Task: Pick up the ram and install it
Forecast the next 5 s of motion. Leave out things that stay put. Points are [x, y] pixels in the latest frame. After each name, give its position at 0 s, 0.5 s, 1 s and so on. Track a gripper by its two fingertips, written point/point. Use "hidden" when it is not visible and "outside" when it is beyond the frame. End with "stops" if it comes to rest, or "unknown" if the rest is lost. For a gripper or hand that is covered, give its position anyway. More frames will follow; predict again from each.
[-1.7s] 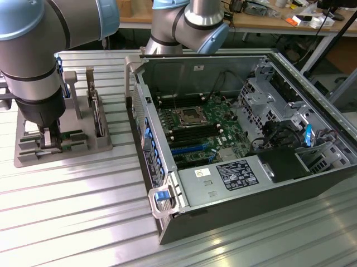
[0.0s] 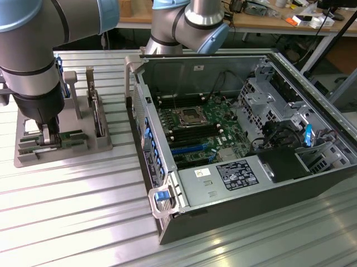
green RAM stick: [52, 147] [50, 144] [49, 142] [48, 140] [47, 138] [46, 137] [45, 135] [44, 132] [42, 129] [41, 127] [40, 125]
gripper: [56, 144]/[56, 145] [55, 141]/[55, 142] [54, 139]/[54, 140] [53, 137]/[53, 138] [52, 135]/[52, 135] [52, 133]/[52, 134] [51, 131]/[51, 132] [50, 128]/[50, 129] [49, 126]/[49, 127] [48, 124]/[48, 125] [46, 121]/[46, 121]

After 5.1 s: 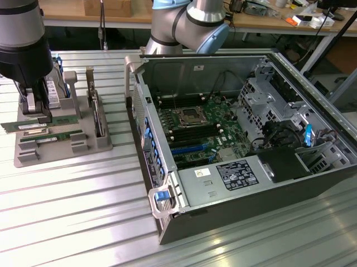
green RAM stick: [40, 124] [36, 114] [30, 101] [25, 87] [31, 87] [37, 87] [44, 86] [50, 86] [58, 85] [65, 85] [70, 84]
gripper: [46, 120]/[46, 120] [43, 112]/[43, 113] [37, 98]/[37, 99] [30, 82]/[30, 83] [33, 82]/[33, 83] [40, 82]/[40, 83] [49, 81]/[49, 82] [56, 81]/[56, 82] [66, 80]/[66, 81] [73, 80]/[73, 81] [77, 80]/[78, 80]

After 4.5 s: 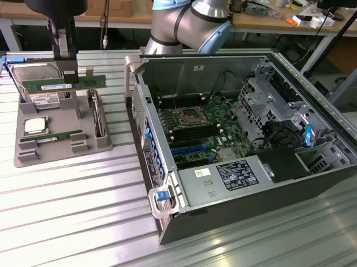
green RAM stick: [65, 85] [70, 84] [75, 84] [81, 84] [86, 83] [93, 83] [99, 83] [103, 82] [110, 82] [119, 81] [128, 81]
gripper: [73, 80]/[73, 81] [77, 80]/[78, 80] [83, 79]/[83, 80] [87, 79]/[88, 80] [94, 79]/[94, 79] [100, 78]/[100, 79] [106, 78]/[106, 79] [110, 78]/[110, 78] [117, 77]/[117, 78] [124, 77]/[125, 78] [135, 76]/[135, 77]

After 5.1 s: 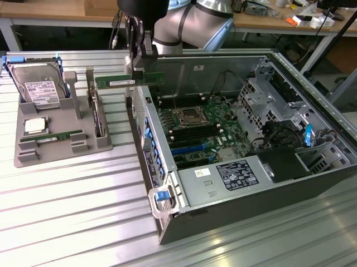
green RAM stick: [130, 81] [138, 80] [144, 80] [148, 80] [157, 79] [163, 79] [169, 78] [175, 78] [181, 78] [186, 78] [191, 78]
gripper: [136, 76]/[137, 77] [143, 76]/[143, 77] [149, 76]/[149, 76] [153, 75]/[154, 76] [162, 75]/[163, 75] [168, 75]/[168, 75] [174, 74]/[174, 75] [180, 74]/[181, 74] [186, 74]/[186, 74] [192, 73]/[192, 74] [196, 73]/[196, 74]

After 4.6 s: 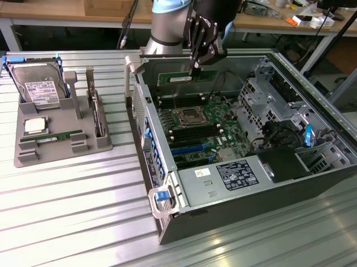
green RAM stick: [187, 78] [192, 77] [198, 77] [205, 77] [209, 77] [212, 76] [216, 76] [222, 76] [228, 76] [234, 75] [237, 75]
gripper: [193, 73]/[193, 74] [196, 73]/[197, 74] [203, 73]/[203, 73] [210, 72]/[210, 73] [213, 72]/[213, 73] [216, 72]/[217, 72] [221, 72]/[221, 72] [227, 71]/[228, 72] [234, 71]/[234, 71] [240, 71]/[240, 71] [244, 70]/[244, 71]

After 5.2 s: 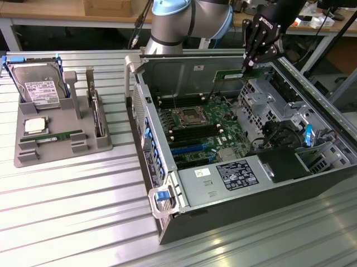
green RAM stick: [239, 75] [239, 75] [238, 75] [237, 77] [235, 80] [234, 83] [233, 85] [231, 87] [230, 90] [229, 92] [228, 94]
gripper: [244, 70]/[245, 71] [244, 70]/[245, 71] [244, 70]/[245, 71] [243, 72]/[243, 73] [240, 76]/[241, 77] [239, 78]/[239, 79] [238, 80]/[238, 81] [237, 83]/[237, 84] [235, 86]/[236, 86] [234, 88]/[235, 88] [233, 90]/[234, 90]

